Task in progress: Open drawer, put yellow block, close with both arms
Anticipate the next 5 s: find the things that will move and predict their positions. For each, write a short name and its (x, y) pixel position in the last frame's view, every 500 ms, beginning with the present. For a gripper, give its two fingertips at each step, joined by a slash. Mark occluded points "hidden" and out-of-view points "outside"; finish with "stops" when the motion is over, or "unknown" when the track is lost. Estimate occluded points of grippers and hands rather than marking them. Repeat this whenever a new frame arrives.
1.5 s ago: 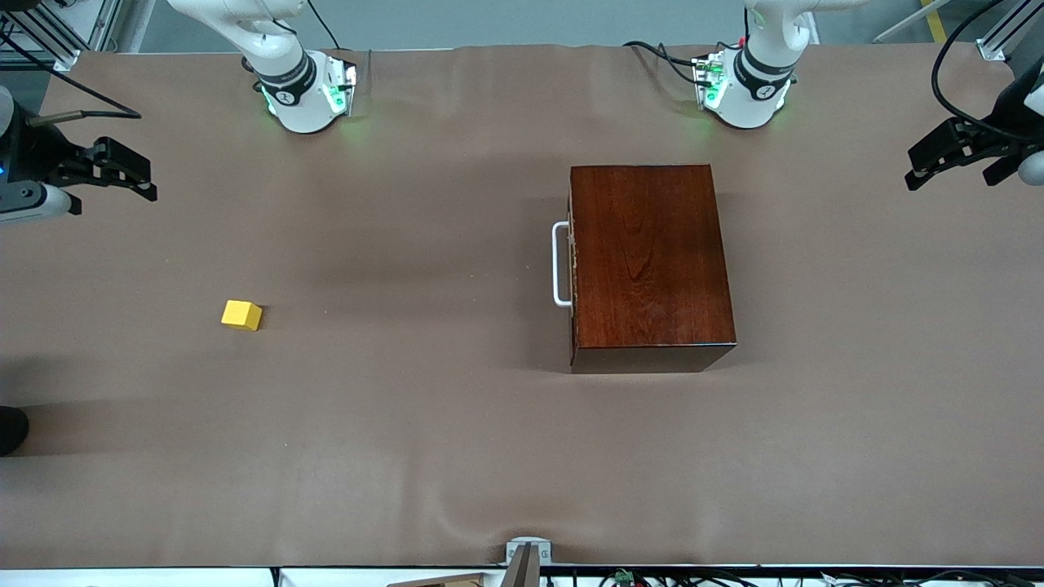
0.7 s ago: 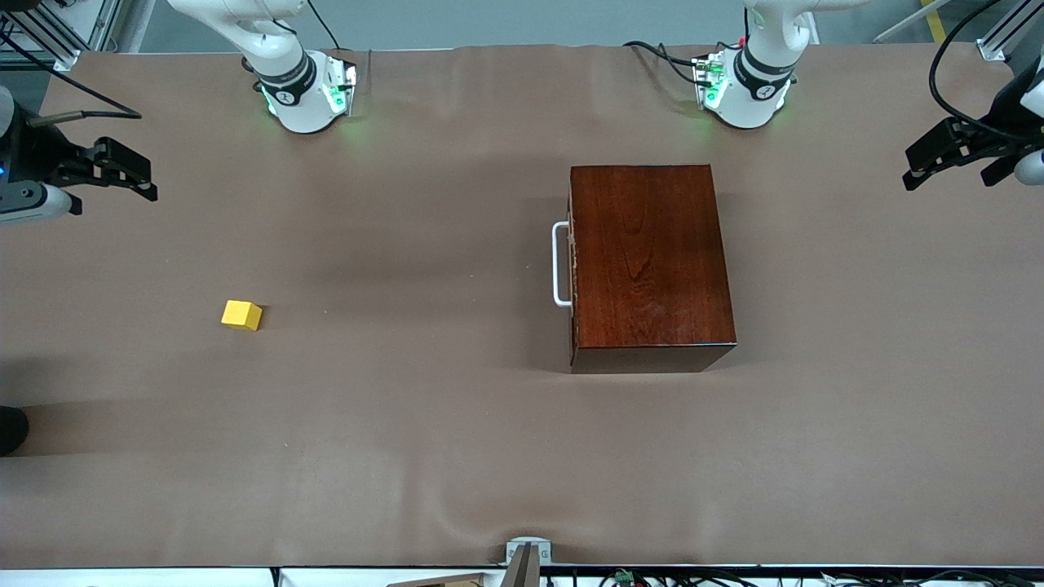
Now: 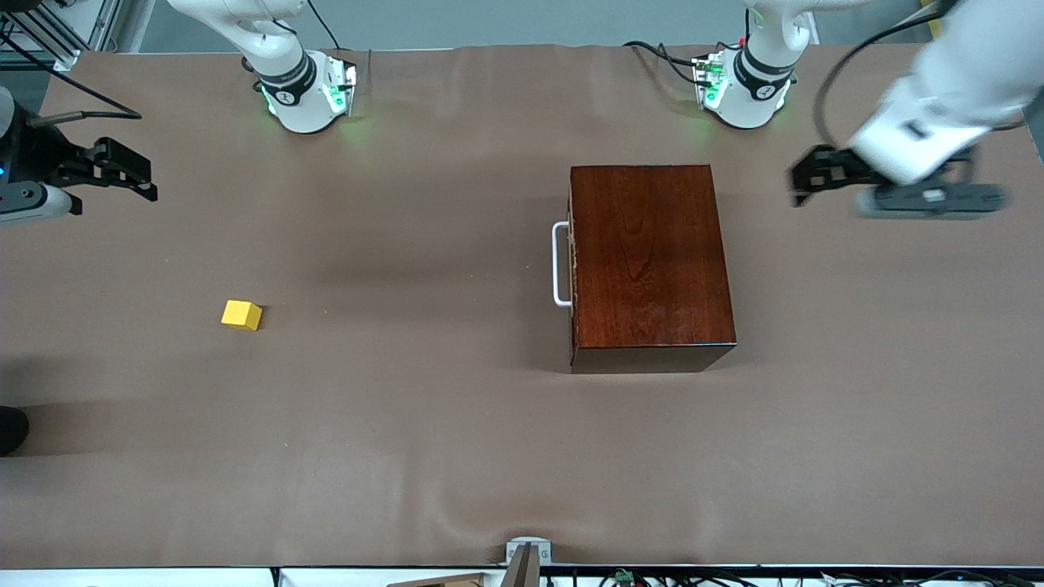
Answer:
wooden drawer with white handle: (635, 266) (635, 266) (635, 266) (635, 266) (635, 266) (635, 266) (630, 266) (602, 267) (581, 267) (573, 267) (565, 267)
robot's left gripper: (795, 202)/(864, 203) (644, 210)/(707, 213) (538, 225)/(593, 227) (503, 247)/(551, 245) (510, 256)/(556, 252) (518, 261)/(561, 253) (509, 271)/(552, 260) (482, 275)/(526, 263) (457, 276)/(502, 264) (439, 274)/(484, 263) (443, 283)/(487, 270)

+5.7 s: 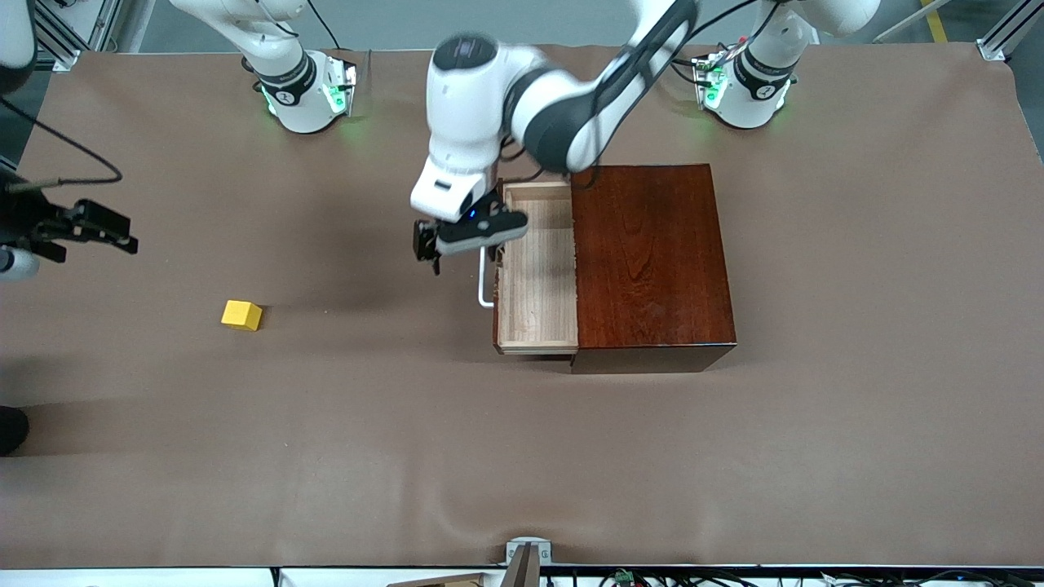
robot's left gripper: (438, 270)/(490, 258) (565, 237)/(628, 219) (742, 235)/(816, 225) (862, 228)/(939, 227) (887, 204)/(961, 200) (886, 185)/(959, 182) (886, 183)/(960, 180) (878, 189)/(951, 186) (870, 189)/(944, 187) stops
robot's right gripper: (67, 257)/(133, 249) (83, 282)/(144, 276) (105, 301)/(161, 295) (113, 316)/(165, 313) (150, 322)/(197, 323) (182, 320)/(224, 322) (205, 321)/(245, 324) (218, 319)/(256, 321) (232, 314)/(256, 317) stops

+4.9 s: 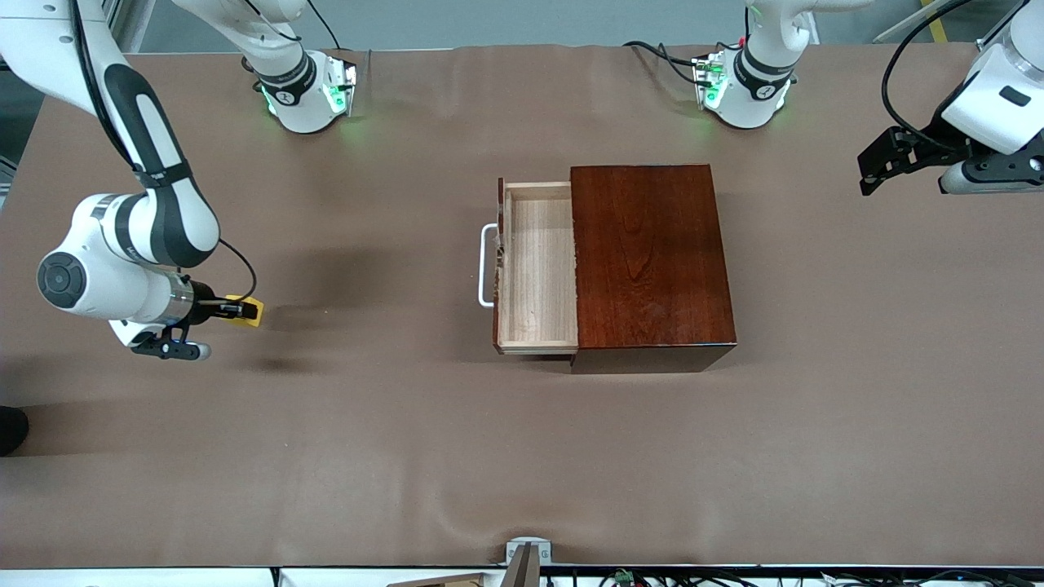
yellow block: (245, 310) (280, 307) (322, 303) (341, 288) (393, 259) (425, 243) (458, 233) (492, 238) (525, 243) (528, 253) (529, 254)
robot's right gripper: (228, 310)/(252, 313) (264, 308)/(289, 315) (306, 303)/(330, 317) (325, 285)/(348, 303) (382, 253)/(403, 276) (418, 229)/(435, 256) (446, 225)/(460, 254) (505, 241)/(513, 270) (517, 236)/(524, 264) (519, 246)/(526, 272) (520, 246)/(523, 272)

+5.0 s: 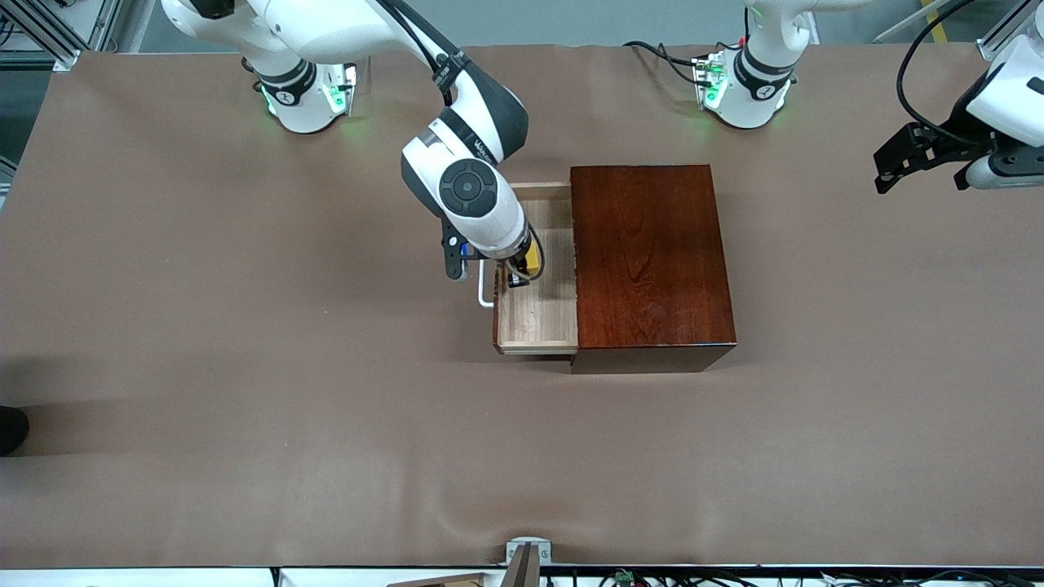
robot's left gripper: (881, 189)/(955, 185) (882, 189)/(956, 185) (883, 189)/(957, 185) (881, 189)/(954, 184) (791, 192)/(856, 179) (653, 221)/(711, 201) (542, 235)/(594, 213) (465, 254)/(507, 227) (424, 260)/(459, 232) (425, 269)/(456, 242) (437, 286)/(467, 258)
robot's right gripper: (520, 246)/(523, 272) (527, 238)/(530, 264) (523, 233)/(529, 277) (502, 246)/(504, 296) (449, 248)/(454, 302) (371, 250)/(388, 305) (275, 245)/(308, 294) (203, 242)/(256, 268) (124, 239)/(190, 239) (69, 214)/(138, 207) (94, 193)/(161, 186)

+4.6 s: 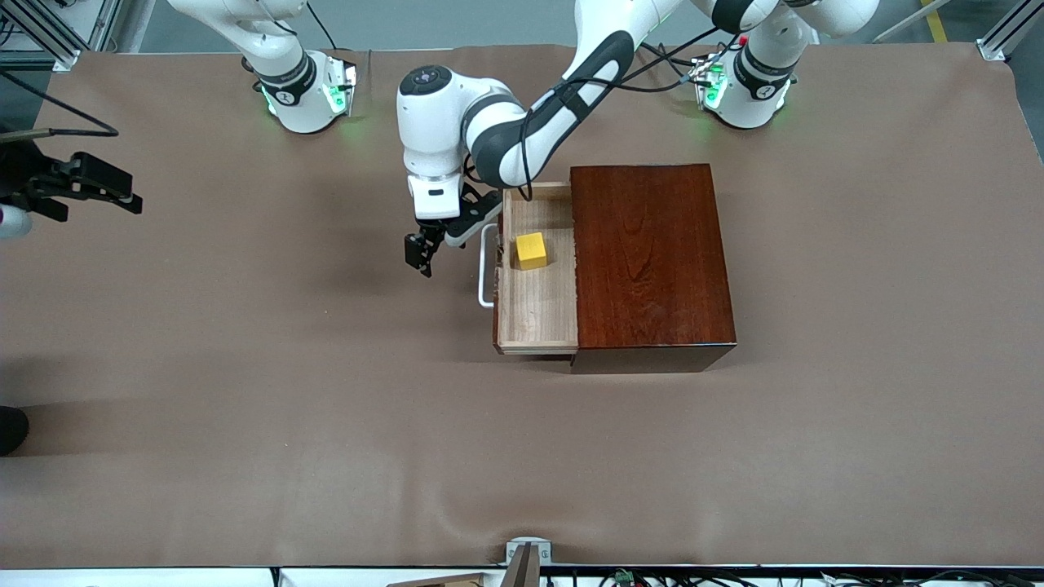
yellow block: (530, 249) (532, 250) (534, 251) (550, 251) (575, 250) hidden hidden hidden hidden hidden hidden
wooden drawer with white handle: (563, 267) (565, 267) (568, 267) (586, 267) (612, 267) (635, 266) stops
robot's left gripper: (426, 273)/(457, 246) (439, 287)/(468, 260) (452, 294)/(478, 263) (471, 298)/(494, 265) (506, 305)/(524, 267) (537, 315)/(550, 275) (537, 316)/(551, 275) (523, 317)/(540, 277) (524, 314)/(548, 271) (582, 326)/(609, 279) (673, 339)/(699, 289)
robot's right gripper: (70, 214)/(138, 207) (92, 193)/(159, 185) (71, 191)/(143, 184) stops

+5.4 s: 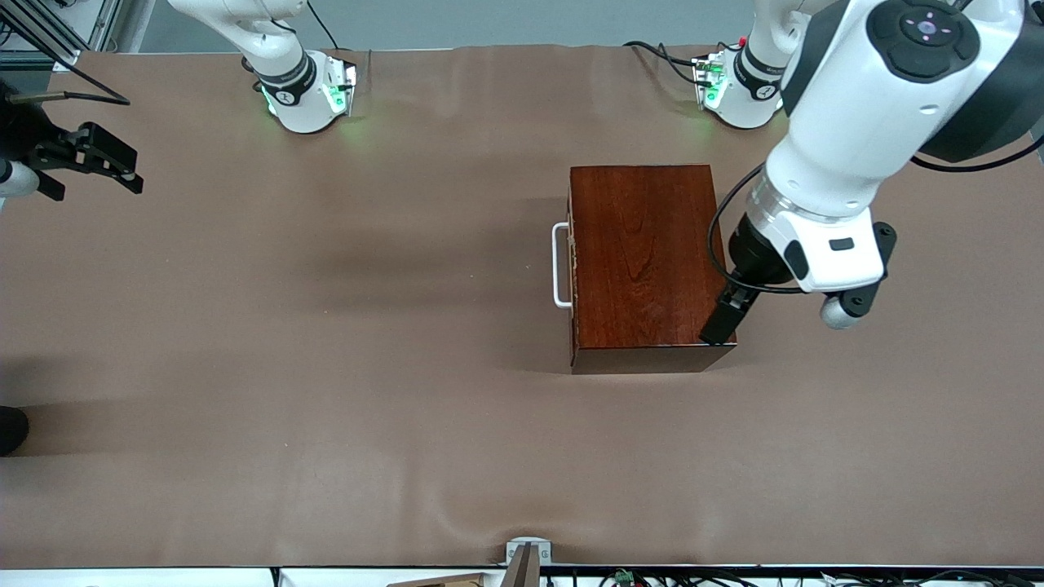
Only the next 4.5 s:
robot's left gripper: (707, 340)/(735, 290) (752, 351)/(783, 303) (795, 347)/(835, 303) (826, 345)/(872, 306) (862, 328)/(916, 296) (899, 312)/(965, 292) (926, 287)/(1002, 282) (928, 254)/(1005, 254) (912, 216)/(988, 218) (906, 182)/(981, 185)

